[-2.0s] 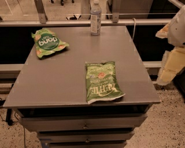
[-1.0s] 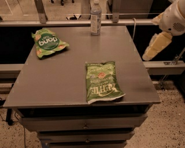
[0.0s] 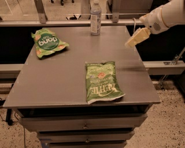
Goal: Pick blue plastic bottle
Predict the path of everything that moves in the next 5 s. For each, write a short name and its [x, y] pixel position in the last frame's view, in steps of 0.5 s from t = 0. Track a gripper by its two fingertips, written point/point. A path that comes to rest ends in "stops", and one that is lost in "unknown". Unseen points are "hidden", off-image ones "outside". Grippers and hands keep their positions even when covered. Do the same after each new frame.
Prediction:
robot gripper: [127, 45]/[140, 19] [116, 44]/[132, 19] [110, 40]/[126, 19] [105, 35]/[122, 18] [99, 31]/[117, 17] [96, 30]/[114, 17] [94, 29]/[111, 17] [92, 29]/[109, 17] [91, 28]/[107, 16] [93, 30]/[108, 16] [99, 34]/[115, 18]

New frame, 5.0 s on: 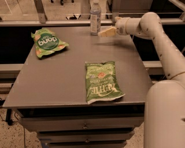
robot gripper: [99, 34]/[115, 18] [101, 36]/[117, 16] [101, 36]/[115, 14] [97, 35]/[112, 16] [95, 34]/[110, 16] [93, 33]/[108, 17] [91, 32]/[108, 17] [92, 31]/[108, 17] [91, 29]/[106, 16] [89, 27]/[102, 16] [88, 24]/[95, 18]

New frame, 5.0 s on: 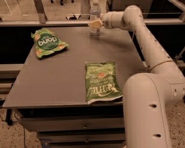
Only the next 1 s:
clear blue plastic bottle: [95, 19] [96, 18] [100, 17]
robot gripper: [88, 24]/[95, 18] [90, 24]/[96, 18] [94, 23]/[99, 17]

